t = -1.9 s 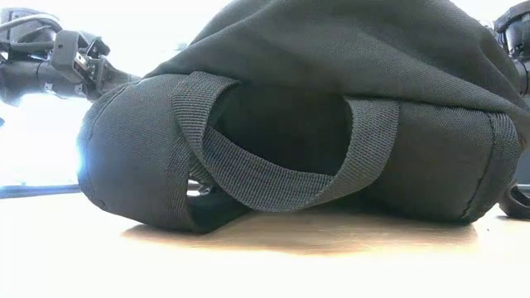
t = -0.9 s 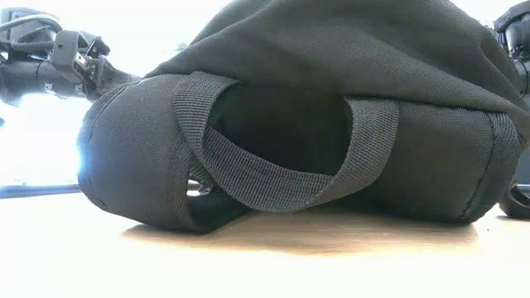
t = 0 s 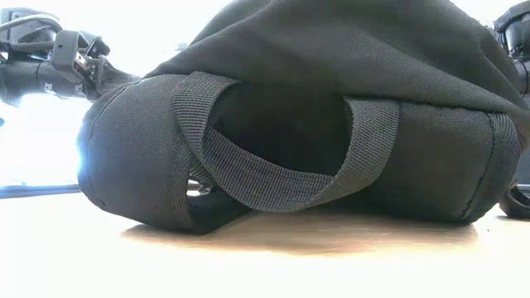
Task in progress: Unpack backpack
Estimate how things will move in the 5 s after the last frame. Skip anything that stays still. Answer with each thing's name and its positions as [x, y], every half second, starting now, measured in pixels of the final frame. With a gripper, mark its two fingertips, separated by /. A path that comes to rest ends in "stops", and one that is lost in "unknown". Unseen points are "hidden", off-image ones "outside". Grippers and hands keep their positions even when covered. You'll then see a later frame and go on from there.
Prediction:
right gripper: [406, 83]/[407, 88] [406, 83]/[407, 88] [406, 83]/[407, 88] [395, 74]/[397, 79] [377, 59]/[380, 65] [360, 44]/[363, 50] [340, 43]/[344, 49] [320, 46]/[326, 50] [307, 46]/[313, 51] [290, 54]/[297, 59] [269, 74]/[277, 79]

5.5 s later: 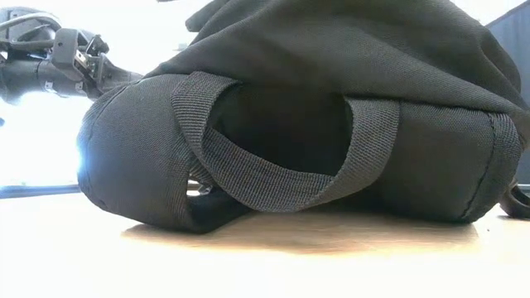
black backpack: [311, 116] [312, 116] [324, 120] [366, 133] [356, 131] [353, 131] [353, 131] [353, 131] [353, 131] [373, 141] [401, 153]
left gripper: [154, 78]/[153, 82] [154, 78]/[153, 82] [154, 77]/[153, 82] [154, 75]/[152, 80] [150, 77]/[149, 82] [156, 86]/[154, 91] [164, 88]/[161, 94] [166, 89]/[164, 95] [165, 93]/[163, 99] [165, 96]/[162, 102] [163, 100]/[161, 106]
right gripper: [261, 95]/[269, 99] [261, 95]/[269, 99] [287, 99]/[296, 102] [326, 114]/[335, 116] [267, 81]/[279, 85] [207, 62]/[222, 70] outside [205, 35]/[217, 41] [199, 47]/[215, 58] [246, 98]/[261, 106] [363, 137]/[376, 141]

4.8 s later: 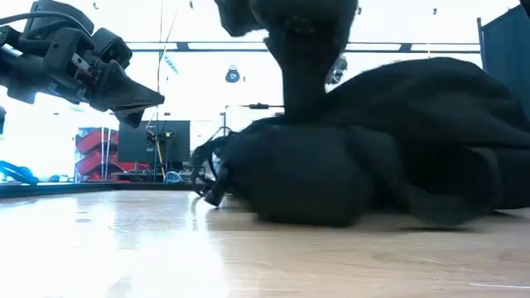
black backpack: [393, 151] [414, 156] [417, 156] [416, 154] [416, 151] [416, 149] [417, 148] [417, 148] [414, 144] [411, 139] [406, 135]
left gripper: [165, 97]/[162, 103] [161, 105]/[159, 111] [182, 101]/[179, 106] [217, 137]/[207, 147] [227, 147]/[219, 155] [226, 144]/[220, 151] [208, 118]/[202, 126] [201, 108]/[194, 117] [182, 87]/[175, 96] [165, 67]/[156, 75] [186, 66]/[182, 72]
right gripper: [296, 141]/[308, 144] [464, 132]/[479, 136] [454, 132]/[469, 136] [431, 124]/[446, 127] [381, 90]/[393, 93] [337, 84]/[346, 86] [299, 120]/[308, 120] [293, 147]/[303, 147] [294, 151]/[304, 151] [287, 145]/[297, 145] [274, 143]/[284, 144]

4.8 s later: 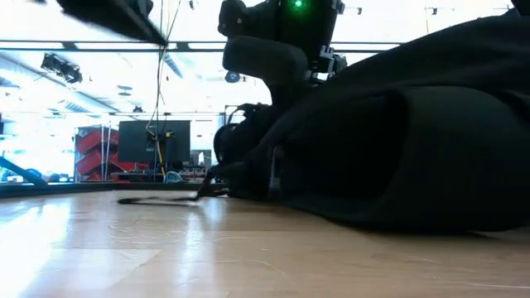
black backpack: [408, 137] [402, 132] [400, 130] [401, 128] [402, 125] [400, 122] [391, 119] [379, 116] [370, 117] [361, 119] [349, 119]
left gripper: [167, 42]/[163, 46] [215, 103]/[209, 111] [232, 147]/[225, 156] [231, 159]/[223, 168] [230, 144]/[223, 154] [228, 125]/[221, 135] [222, 125]/[215, 133] [214, 140]/[206, 147] [215, 146]/[207, 153] [216, 153]/[208, 160] [212, 149]/[203, 156]
right gripper: [281, 144]/[291, 144] [264, 142]/[274, 143] [256, 138]/[266, 140] [256, 133]/[266, 135] [254, 128]/[264, 130] [250, 126]/[260, 127] [242, 121]/[252, 123] [231, 111]/[241, 113] [230, 110]/[240, 112] [228, 108]/[238, 110] [225, 104]/[235, 106]

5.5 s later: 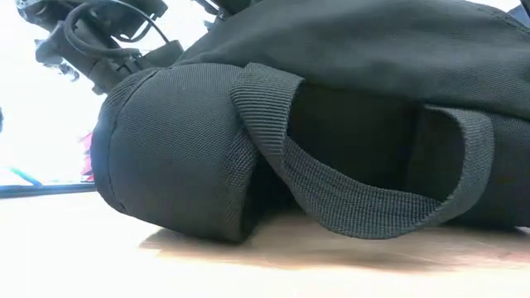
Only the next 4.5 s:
black backpack: [335, 118] [336, 118] [334, 117] [333, 118] [379, 132] [417, 141] [422, 140] [402, 134] [368, 126] [335, 118]
left gripper: [203, 139]/[195, 146] [205, 145]/[197, 151] [203, 153]/[195, 160] [185, 162]/[177, 169] [185, 157]/[178, 165] [197, 140]/[190, 149] [224, 140]/[216, 150] [236, 138]/[228, 146] [232, 124]/[224, 133] [229, 110]/[220, 119]
right gripper: [222, 98]/[232, 99] [222, 100]/[232, 101] [222, 102]/[232, 103] [234, 103]/[244, 105] [292, 108]/[303, 110] [345, 112]/[358, 113] [353, 111]/[365, 112] [330, 106]/[342, 108] [296, 99]/[309, 101] [263, 92]/[276, 94]

